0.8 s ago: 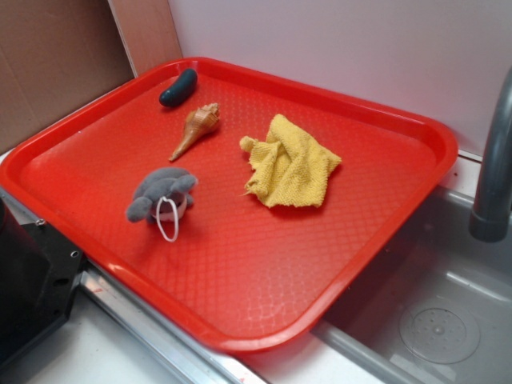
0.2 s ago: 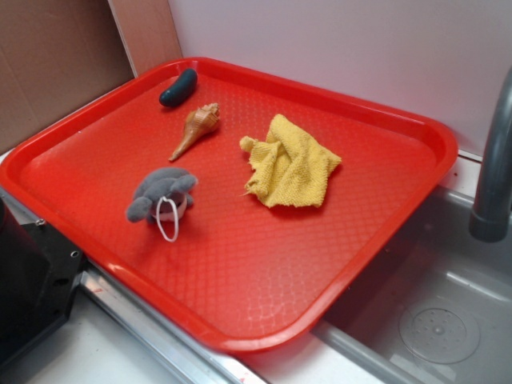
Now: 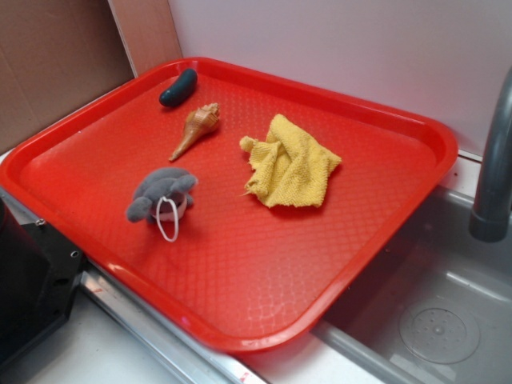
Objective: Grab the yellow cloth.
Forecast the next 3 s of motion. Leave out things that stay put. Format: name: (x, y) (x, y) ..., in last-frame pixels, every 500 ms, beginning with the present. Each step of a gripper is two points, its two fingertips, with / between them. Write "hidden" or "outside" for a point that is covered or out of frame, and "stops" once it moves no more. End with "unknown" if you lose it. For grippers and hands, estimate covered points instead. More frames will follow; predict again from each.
yellow cloth: (291, 164) (291, 164) (291, 164) (292, 165) (292, 168) (288, 161) (258, 92)
robot's right gripper: outside (167, 65)/(237, 47) (244, 153)/(313, 134) (267, 182)/(332, 163) (279, 189)/(319, 177) (288, 189)/(307, 183) (248, 95)/(265, 97)

